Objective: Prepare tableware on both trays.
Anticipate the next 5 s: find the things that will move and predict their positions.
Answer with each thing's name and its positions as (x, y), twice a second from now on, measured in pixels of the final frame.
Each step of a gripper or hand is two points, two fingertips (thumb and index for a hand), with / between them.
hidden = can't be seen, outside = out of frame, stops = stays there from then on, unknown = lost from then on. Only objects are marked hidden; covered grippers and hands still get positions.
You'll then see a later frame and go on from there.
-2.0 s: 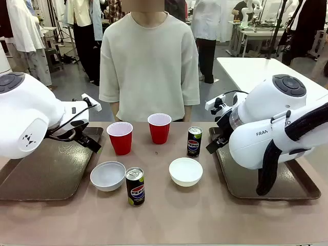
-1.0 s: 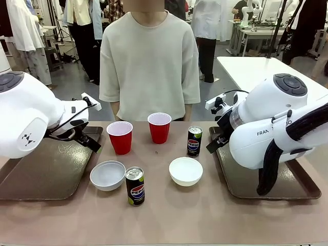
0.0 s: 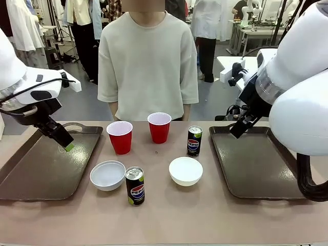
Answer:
red plastic cup: (120, 138) (120, 138) (120, 138) (120, 138) (120, 138) (120, 138) (120, 138) (120, 138) (116, 138) (94, 138) (72, 139)
hand on the left: outside outside outside outside outside (125, 109)/(123, 114) (128, 114)/(107, 125) (130, 122)/(106, 134) (127, 128)/(104, 138) (106, 130)/(80, 134) (85, 131)/(55, 129)
robot's left gripper: (70, 148)/(52, 134) (71, 145)/(53, 135) (47, 114)/(45, 122) (28, 114)/(29, 129) (37, 120)/(36, 135) (35, 120)/(33, 136) stops
robot's right gripper: (253, 118)/(234, 135) (244, 129)/(224, 139) (274, 113)/(265, 99) (275, 122)/(272, 104) (263, 140)/(259, 125) (266, 140)/(261, 124) (266, 140)/(260, 125) (236, 131)/(216, 125) (225, 155)/(201, 153) (225, 154)/(202, 153) (217, 157)/(194, 156)

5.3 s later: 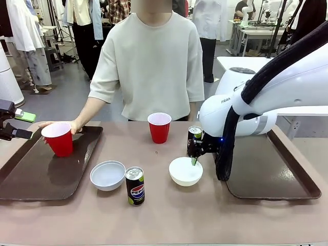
red plastic cup: (159, 128) (159, 128) (159, 128) (159, 128) (159, 128) (159, 128) (159, 127) (155, 109) (149, 51) (190, 80) (240, 122)
white bowl: (186, 172) (189, 169) (193, 167) (196, 162) (196, 152) (206, 141) (233, 131) (263, 131) (264, 132) (265, 139) (280, 152)
hand on the right: outside outside outside outside outside outside (167, 116)/(176, 128) (149, 106)/(164, 112) (137, 61)/(165, 55) (181, 80)/(204, 83) (228, 121)/(247, 121)
robot's right gripper: (208, 166)/(199, 165) (205, 168)/(199, 168) (204, 166)/(203, 166) (214, 160)/(213, 160) (213, 143)/(212, 143) (214, 143)/(213, 143) (254, 129)/(253, 129) (279, 130)/(278, 130) (279, 132)/(277, 132) (279, 143)/(278, 143) (295, 156)/(294, 156)

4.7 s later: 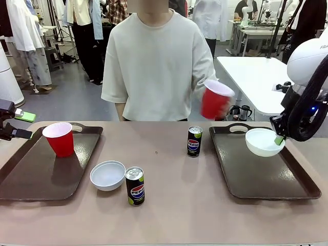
red plastic cup: (216, 99) (256, 138) stops
white bowl: (265, 142) (291, 158) (280, 160) (272, 162) (267, 164) (262, 167) stops
black Pepsi can: (135, 187) (135, 187) (135, 187) (135, 187) (135, 187) (135, 187) (135, 187) (135, 187) (135, 187) (137, 167) (140, 135)
hand on the left: outside outside outside outside outside outside outside outside (128, 126)/(121, 136) (128, 119)/(127, 129) (128, 109)/(138, 118)
hand on the right: (209, 92)/(229, 101) (241, 140)/(259, 134) (221, 126)/(236, 124) outside outside outside outside outside outside outside outside
robot's left gripper: (35, 120)/(33, 136) (35, 120)/(33, 136) (34, 120)/(33, 136) (34, 120)/(33, 136) (34, 120)/(33, 136) (34, 120)/(33, 136) (34, 120)/(33, 136) (34, 120)/(33, 136) (34, 120)/(33, 136) (34, 120)/(33, 136) (55, 120)/(47, 131)
robot's right gripper: (279, 144)/(278, 144) (309, 159)/(307, 159) (306, 165)/(304, 165) (279, 163)/(278, 162) (273, 166)/(272, 166) (285, 168)/(263, 162) (286, 150)/(267, 143) (271, 118)/(263, 99) (271, 109)/(268, 87) stops

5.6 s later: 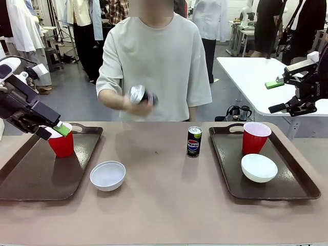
red plastic cup: (59, 139) (59, 139) (59, 139) (58, 139) (51, 138) stops
black Pepsi can: (143, 97) (147, 70) (150, 44) (122, 118) (74, 144) stops
hand on the left: (129, 96)/(151, 104) (135, 70)/(155, 75) (140, 44)/(160, 47) (119, 104)/(116, 113) (81, 137)/(63, 135) (99, 124)/(86, 124) (122, 105)/(119, 109) outside outside outside outside
robot's left gripper: (66, 133)/(50, 137) (22, 143)/(8, 146) (20, 144)/(7, 146) (31, 143)/(17, 144) (17, 155)/(3, 153) (28, 155)/(12, 151) (78, 163)/(57, 158) (99, 163)/(77, 159) (105, 169)/(87, 166) (103, 172)/(93, 170) (99, 172)/(97, 172)

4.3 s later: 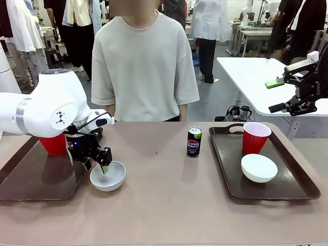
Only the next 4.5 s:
light grey bowl: (108, 176) (108, 176) (108, 168) (94, 146) (55, 136) (39, 152) (39, 164) (40, 168) (40, 171) (40, 174)
black Pepsi can: (194, 141) (194, 141) (194, 141) (194, 141) (194, 141) (201, 134) (223, 139) (228, 141) stops
hand on the right: outside outside outside (182, 115)/(186, 121) (185, 132)/(199, 135) (192, 127)/(207, 130) (215, 132)/(233, 133) outside outside outside
robot's left gripper: (104, 172)/(92, 169) (100, 173)/(96, 172) (98, 170)/(97, 170) (82, 140)/(81, 140) (42, 132)/(41, 133) (24, 150)/(24, 150) (28, 163)/(27, 163) (34, 172)/(24, 172) (37, 164)/(21, 164) (52, 148)/(33, 154)

